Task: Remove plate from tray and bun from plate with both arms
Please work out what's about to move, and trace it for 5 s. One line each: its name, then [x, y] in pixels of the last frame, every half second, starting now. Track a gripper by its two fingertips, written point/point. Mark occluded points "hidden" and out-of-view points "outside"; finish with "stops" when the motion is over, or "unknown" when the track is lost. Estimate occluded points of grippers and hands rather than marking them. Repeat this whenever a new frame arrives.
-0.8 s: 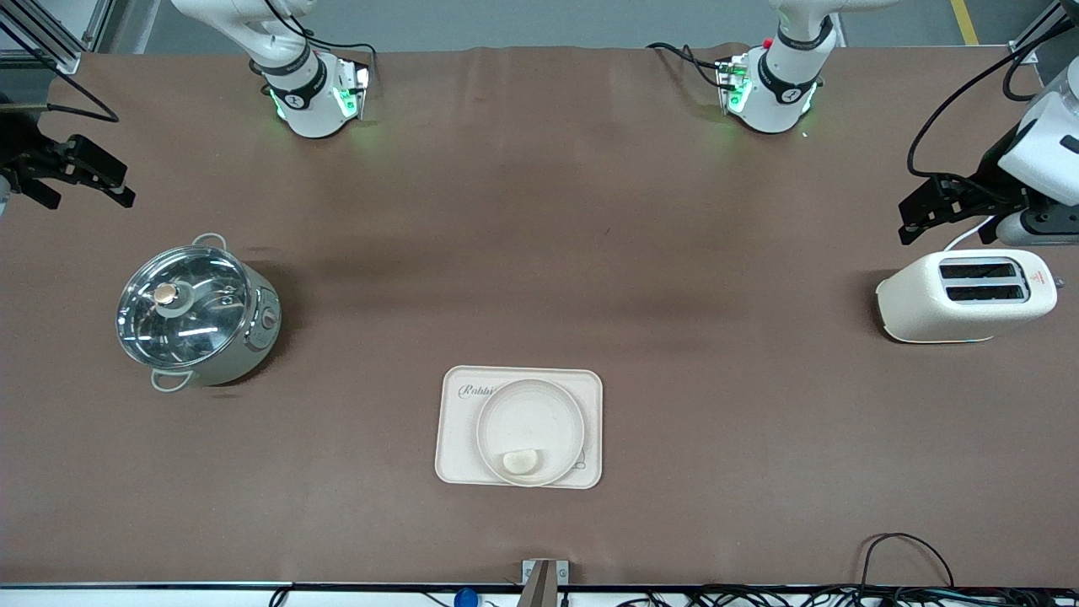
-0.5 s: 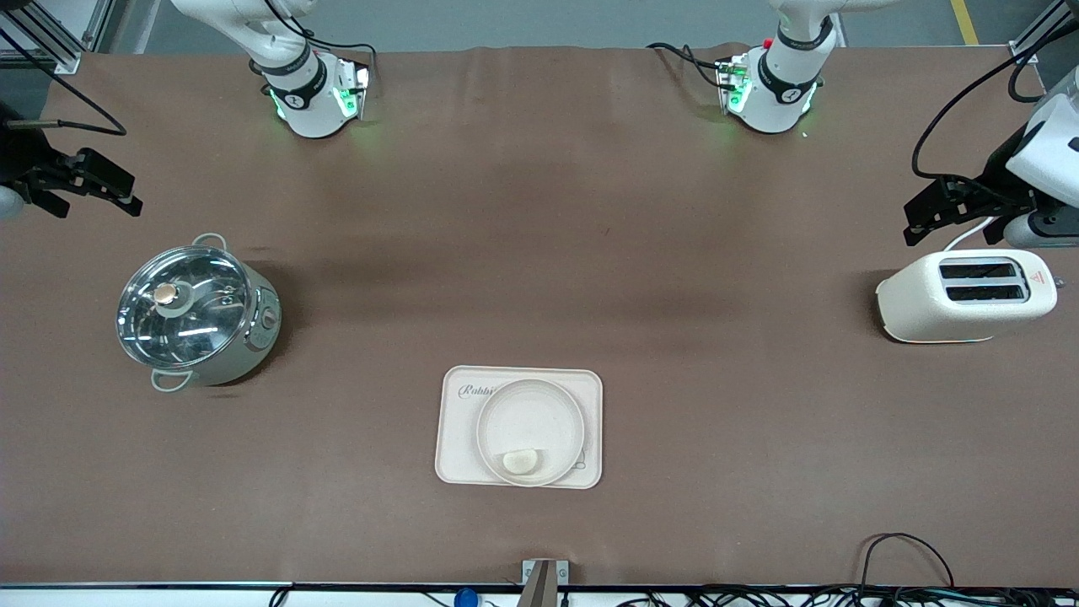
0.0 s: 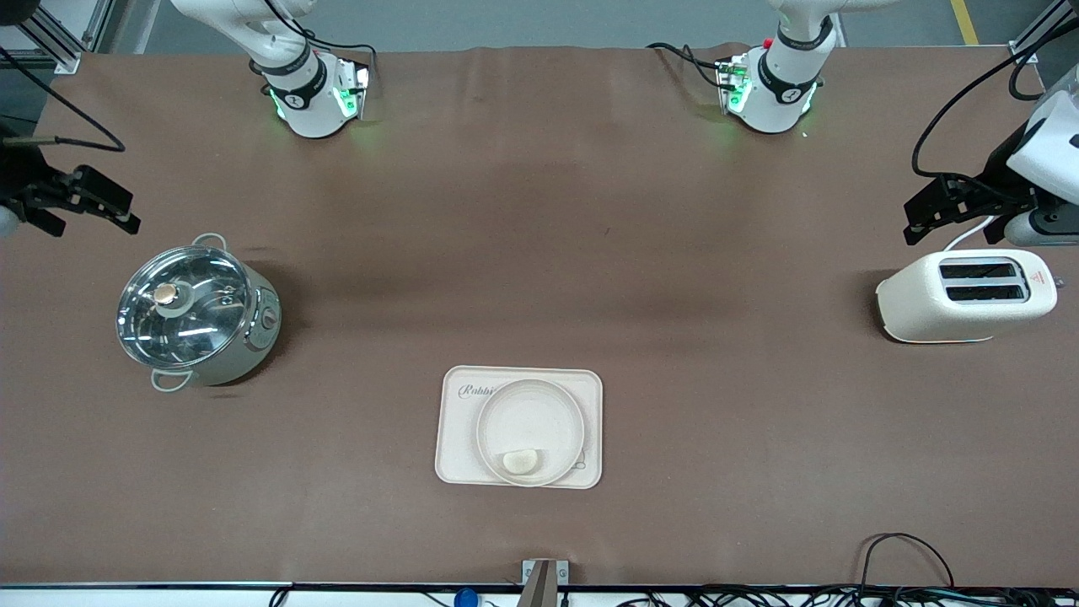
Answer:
round cream plate: [531, 432] [531, 432] [531, 432] [531, 432] [531, 432] [531, 432] [531, 431] [525, 400] [533, 330] [538, 293] [540, 297]
small pale bun: [521, 460] [521, 460] [521, 460] [521, 460] [521, 460] [521, 460] [530, 451] [531, 418] [540, 346] [544, 306] [546, 309]
robot's left gripper: [911, 239]/[984, 238] [909, 237]/[982, 236] [903, 236]/[976, 236] [909, 237]/[982, 236] [909, 237]/[982, 236] [909, 237]/[982, 236] [910, 237]/[982, 236] [910, 237]/[983, 236] [909, 237]/[982, 236] [908, 237]/[981, 236] [895, 226]/[966, 226]
robot's right gripper: [66, 231]/[135, 229] [159, 331]/[222, 323] [326, 404]/[375, 395] [427, 424]/[459, 421] [459, 427]/[482, 425] [472, 429]/[486, 428] [479, 429]/[481, 429] [470, 414]/[471, 414] [481, 341]/[482, 340] [488, 305]/[489, 304] [491, 307]/[493, 306]

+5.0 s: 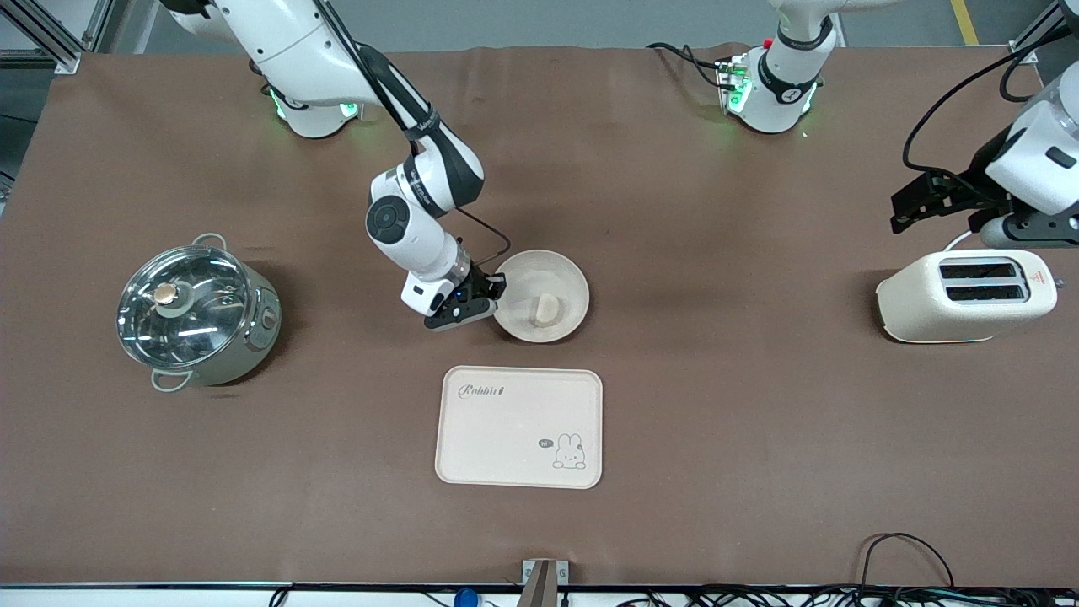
small pale bun: [546, 309] [547, 313] [548, 318] hidden hidden hidden hidden hidden [774, 398] [778, 404] [786, 417]
robot's left gripper: [896, 227]/[967, 226] [758, 199]/[825, 197] [610, 282]/[666, 278] [540, 324]/[587, 323] [521, 315]/[565, 313] [535, 324]/[561, 322] [555, 322]/[560, 322] [678, 354]/[683, 354] [754, 387]/[758, 387] [758, 388]/[786, 390] [764, 407]/[816, 412]
robot's right gripper: [491, 306]/[493, 306] [477, 328]/[497, 322] [387, 351]/[431, 344] [240, 338]/[292, 333] [137, 287]/[199, 284] [94, 230]/[161, 227] [70, 222]/[140, 220] stops

